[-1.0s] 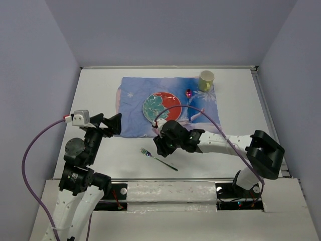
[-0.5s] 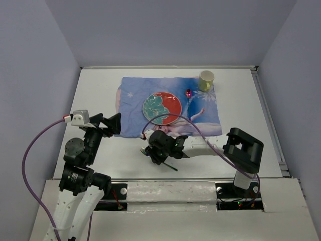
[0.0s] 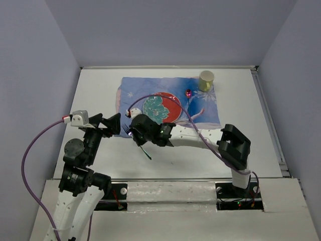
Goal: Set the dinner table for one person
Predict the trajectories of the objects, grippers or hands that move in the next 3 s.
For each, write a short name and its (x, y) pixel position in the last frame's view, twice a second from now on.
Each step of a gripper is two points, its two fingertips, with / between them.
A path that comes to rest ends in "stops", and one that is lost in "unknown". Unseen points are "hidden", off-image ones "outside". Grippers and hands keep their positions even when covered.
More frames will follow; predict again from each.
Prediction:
iridescent metal fork: (137, 142) (134, 117) (134, 109) (138, 107) stops
robot's right gripper: (135, 137)/(135, 137) (133, 106)/(133, 106) (135, 103)/(135, 103) (138, 103)/(139, 104) (134, 100)/(141, 101) (158, 99)/(164, 98) (201, 126)/(213, 119)

